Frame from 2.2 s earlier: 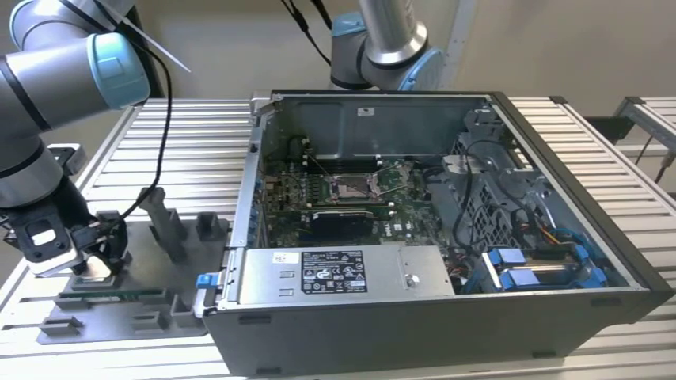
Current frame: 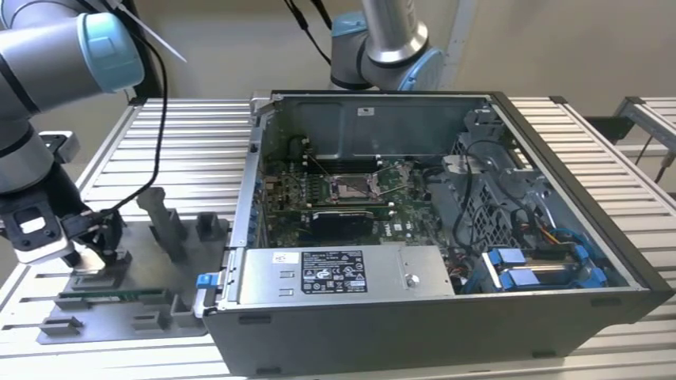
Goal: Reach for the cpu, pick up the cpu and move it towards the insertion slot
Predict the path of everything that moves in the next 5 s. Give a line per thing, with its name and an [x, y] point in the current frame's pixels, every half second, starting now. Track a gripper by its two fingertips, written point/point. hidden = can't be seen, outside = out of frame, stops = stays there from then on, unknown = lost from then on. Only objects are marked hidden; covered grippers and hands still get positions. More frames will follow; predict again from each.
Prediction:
silver square CPU: [89, 261] [86, 258] [84, 256] [82, 253] [79, 250] [76, 247] [74, 244] [71, 241] [68, 237] [66, 234] [63, 232]
gripper: [85, 259]/[85, 259] [83, 256]/[83, 256] [82, 254]/[82, 254] [80, 251]/[80, 251] [77, 248]/[77, 248] [75, 245]/[75, 245] [73, 242]/[73, 242] [70, 239]/[70, 239] [68, 235]/[68, 235] [65, 232]/[65, 232] [63, 229]/[63, 229]

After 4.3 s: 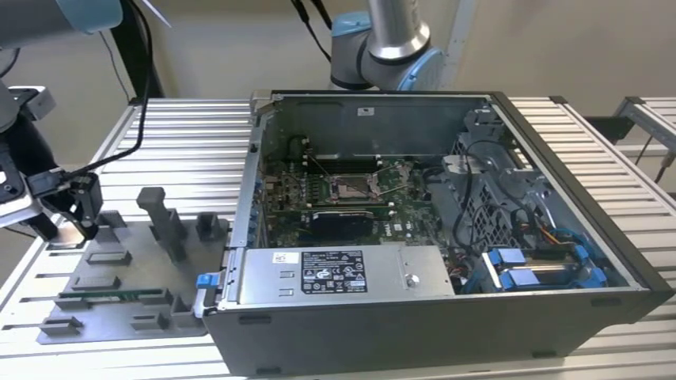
silver square CPU: [67, 235] [64, 233] [62, 230] [59, 227] [56, 223] [53, 220] [49, 215] [44, 210] [40, 204] [35, 199] [30, 194]
gripper: [66, 233]/[66, 233] [64, 230]/[64, 230] [62, 227]/[62, 227] [59, 224]/[59, 224] [57, 220]/[57, 220] [54, 217]/[54, 217] [51, 212]/[51, 212] [47, 207]/[47, 207] [43, 202]/[43, 202] [39, 196]/[39, 196] [35, 192]/[35, 192]

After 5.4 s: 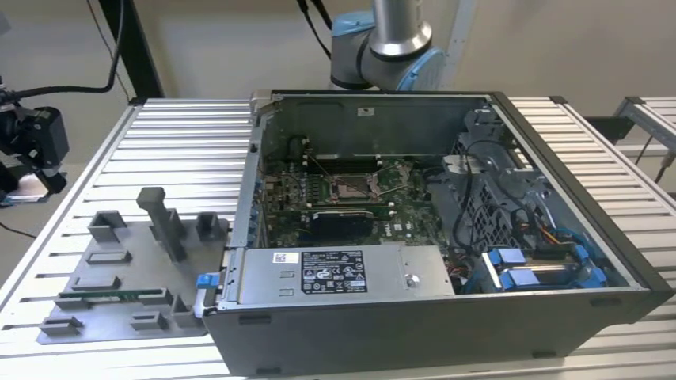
silver square CPU: [26, 190] [22, 184] [19, 179] [16, 175] [16, 175] [19, 175] [25, 175] [31, 174] [37, 174] [42, 174] [46, 174]
gripper: [32, 187]/[32, 187] [28, 181]/[28, 181] [24, 176]/[24, 176] [21, 172]/[21, 172] [21, 171]/[21, 171] [21, 171]/[21, 171] [25, 171]/[25, 171] [33, 171]/[33, 171] [45, 172]/[45, 172] [53, 172]/[53, 172] [61, 172]/[61, 172]

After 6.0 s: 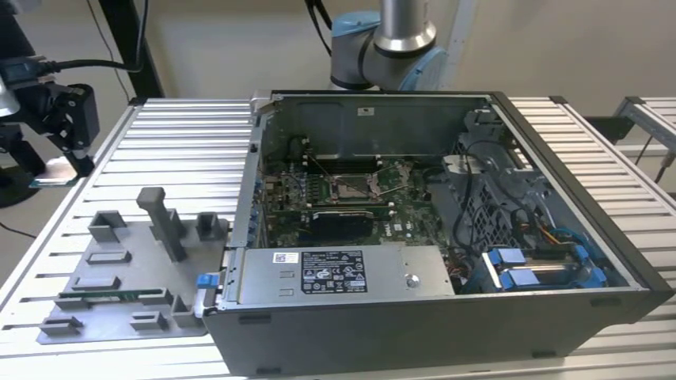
silver square CPU: [56, 173] [62, 173] [69, 172] [75, 172] [81, 172] [88, 171] [94, 171] [99, 171] [103, 171] [108, 171] [113, 171]
gripper: [62, 172]/[62, 172] [66, 172]/[66, 172] [74, 172]/[74, 172] [83, 172]/[83, 172] [90, 172]/[90, 172] [95, 172]/[95, 172] [101, 172]/[101, 172] [106, 172]/[106, 172] [110, 172]/[110, 172] [115, 172]/[115, 172] [119, 172]/[119, 172]

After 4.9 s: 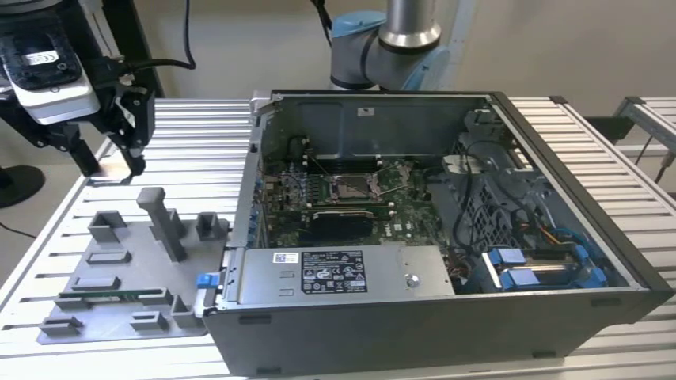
silver square CPU: [112, 171] [117, 171] [121, 171] [125, 170] [132, 170] [141, 169] [149, 169] [157, 169] [171, 168] [186, 167] [205, 166]
gripper: [118, 172]/[118, 172] [123, 172]/[123, 172] [127, 172]/[127, 172] [131, 172]/[131, 172] [138, 172]/[138, 172] [147, 172]/[147, 172] [155, 172]/[155, 172] [163, 172]/[163, 172] [175, 172]/[175, 172] [191, 172]/[191, 172] [211, 172]/[211, 172]

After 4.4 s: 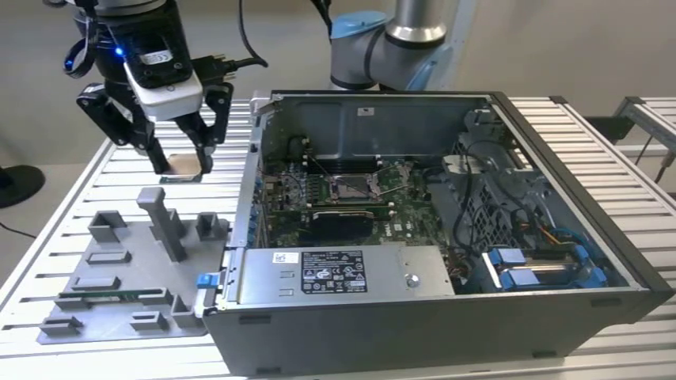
silver square CPU: [182, 167] [201, 166] [221, 165] [236, 164] [250, 163] [266, 163] [278, 162] [289, 162] [300, 162] [310, 161] [320, 161]
gripper: [188, 172]/[188, 172] [207, 172]/[207, 172] [227, 171]/[227, 171] [241, 171]/[241, 171] [255, 171]/[255, 171] [267, 171]/[267, 171] [280, 171]/[280, 171] [291, 171]/[291, 171] [302, 171]/[302, 171] [313, 171]/[313, 171] [322, 171]/[322, 171]

